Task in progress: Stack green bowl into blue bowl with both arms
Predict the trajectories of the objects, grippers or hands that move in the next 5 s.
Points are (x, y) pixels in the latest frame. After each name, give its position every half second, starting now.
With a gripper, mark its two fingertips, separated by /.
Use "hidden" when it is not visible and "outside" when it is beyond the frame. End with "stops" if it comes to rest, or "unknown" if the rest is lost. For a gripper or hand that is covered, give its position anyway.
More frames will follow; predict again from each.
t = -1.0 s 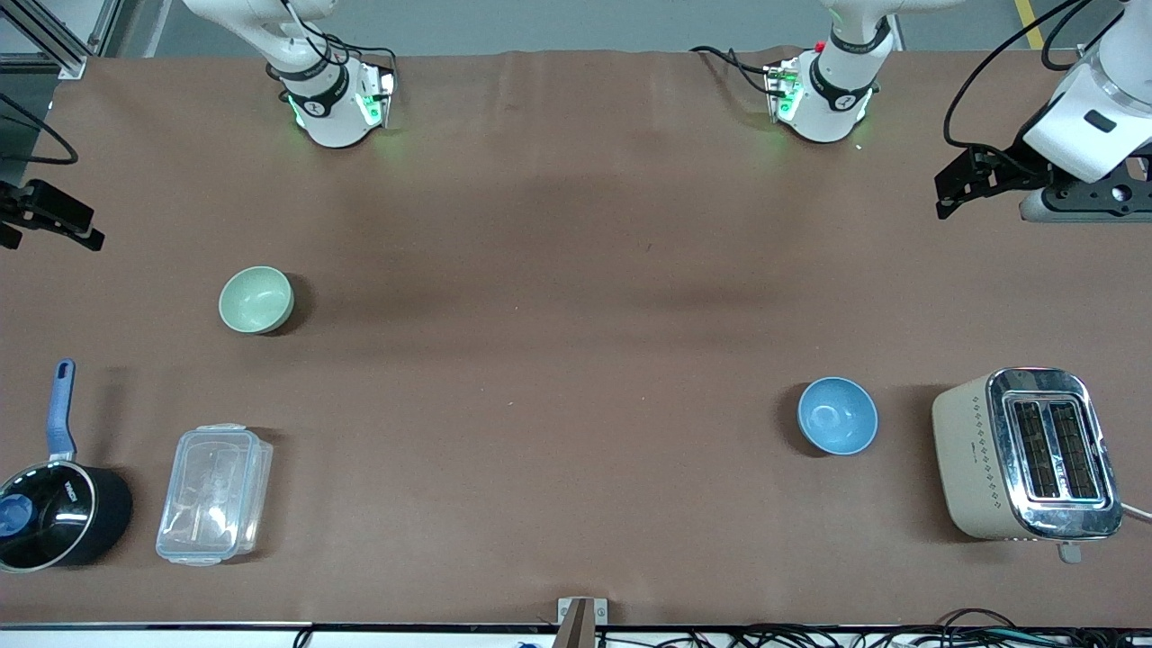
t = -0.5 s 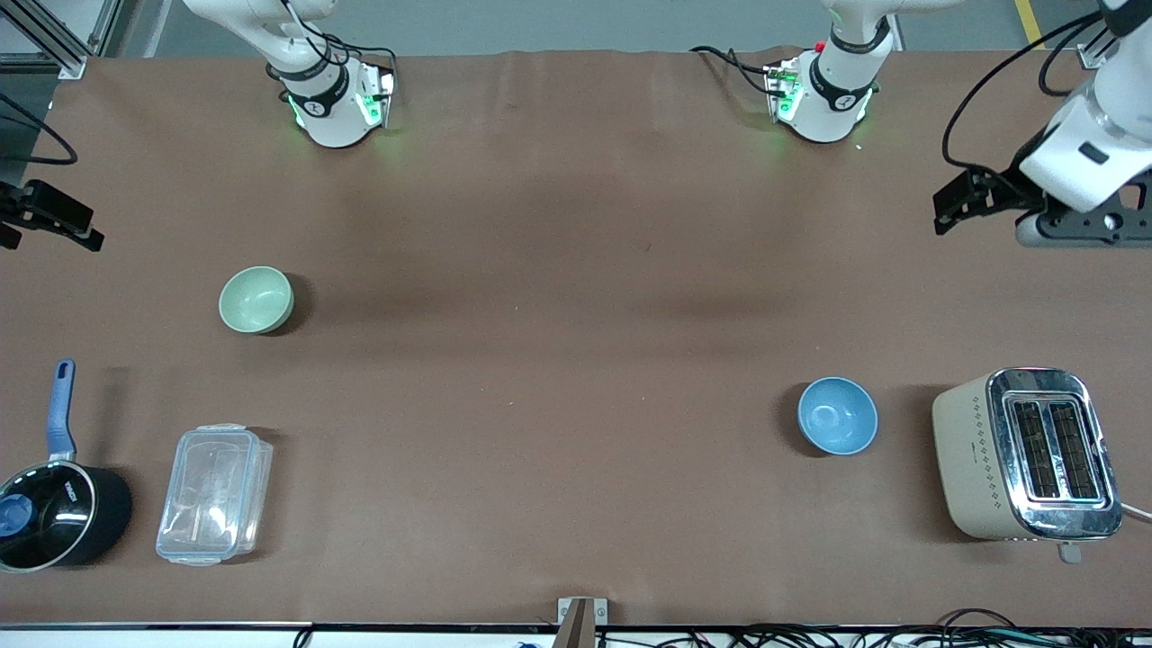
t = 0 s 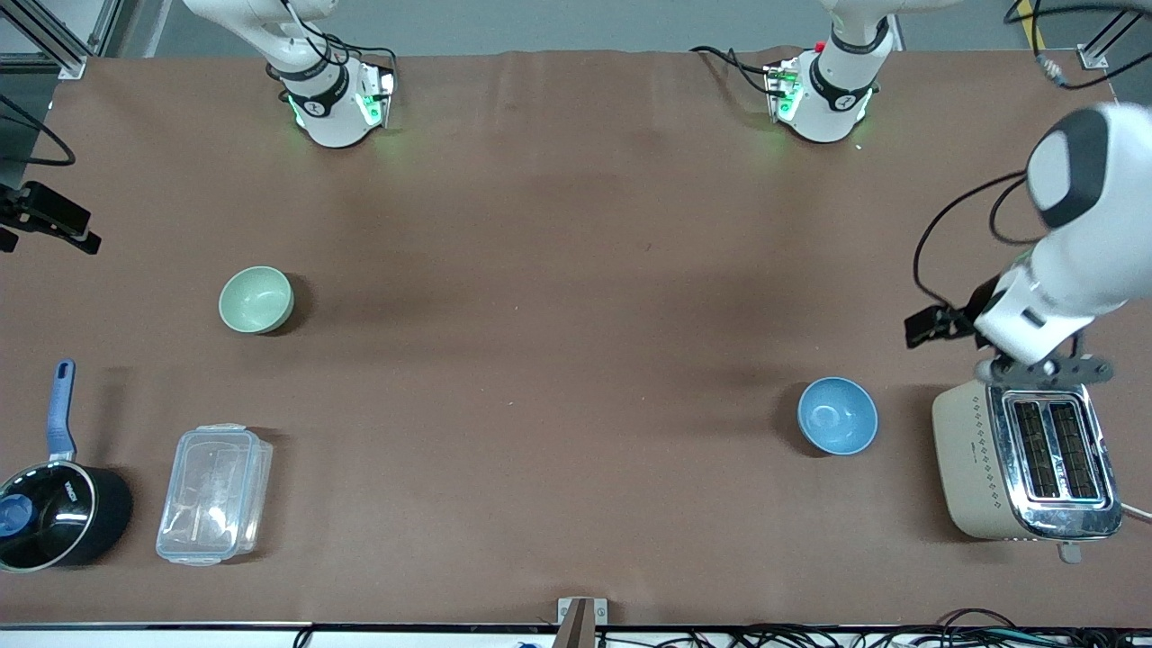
green bowl: (256, 301) (256, 301) (256, 301) (256, 301) (256, 301) (256, 301) (252, 302) (245, 305) (285, 306) (351, 305) (453, 297)
blue bowl: (837, 416) (837, 416) (835, 416) (832, 416) (805, 413) (718, 388) (627, 354) (566, 326) (548, 318) stops
robot's left gripper: (910, 345)/(973, 345) (874, 403)/(930, 404) (857, 415)/(897, 414) (859, 413)/(871, 412) (856, 415)/(858, 415) (761, 393)/(763, 393) (630, 335)/(633, 335) (579, 314)/(581, 314) (575, 322)/(588, 321) (663, 383)/(717, 373) (882, 373)/(952, 370)
robot's right gripper: (18, 246)/(95, 248) (19, 247)/(96, 249) (37, 267)/(105, 269) (101, 288)/(147, 290) (180, 303)/(214, 303) (205, 304)/(231, 303) (227, 305)/(242, 303) (230, 308)/(231, 308) (246, 308)/(247, 308) (336, 309)/(338, 309) (439, 300)/(441, 300)

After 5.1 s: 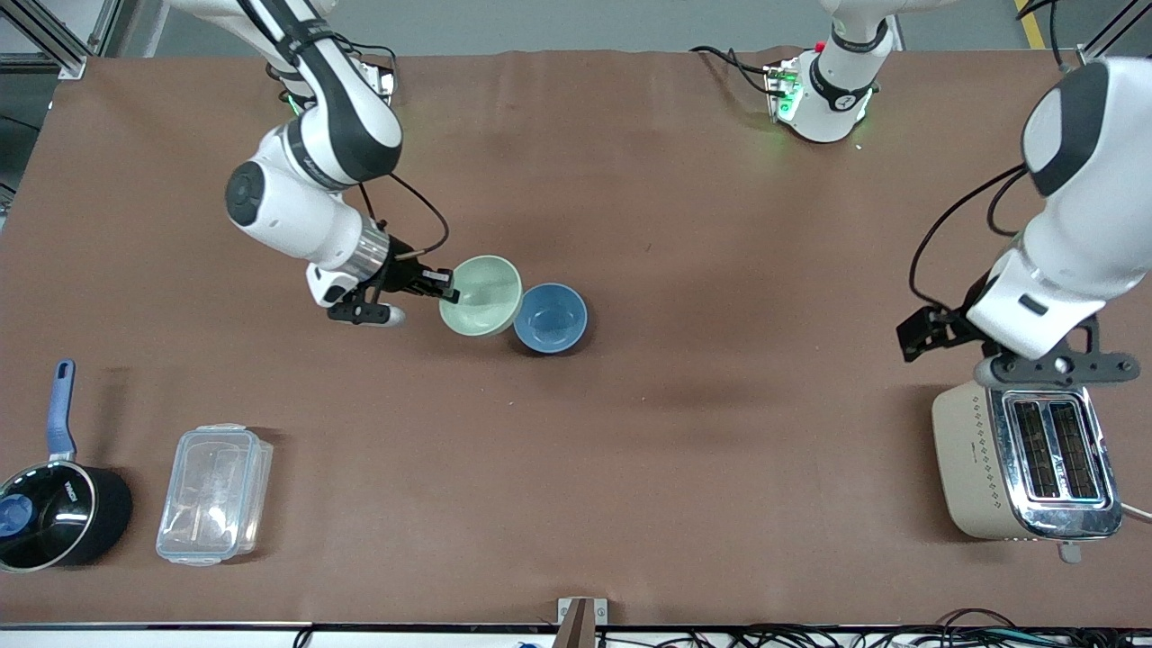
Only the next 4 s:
green bowl: (481, 295) (521, 302) (534, 304) (543, 311) stops
robot's left gripper: (907, 357)/(980, 355) (943, 281)/(1022, 284) (962, 230)/(1038, 232) stops
robot's right gripper: (453, 298)/(455, 298) (493, 303)/(495, 304) (506, 306)/(507, 306) (515, 313)/(518, 313) (501, 314)/(532, 315) (418, 300)/(464, 302) (188, 297)/(250, 309) (29, 229)/(102, 245) (7, 208)/(85, 218)

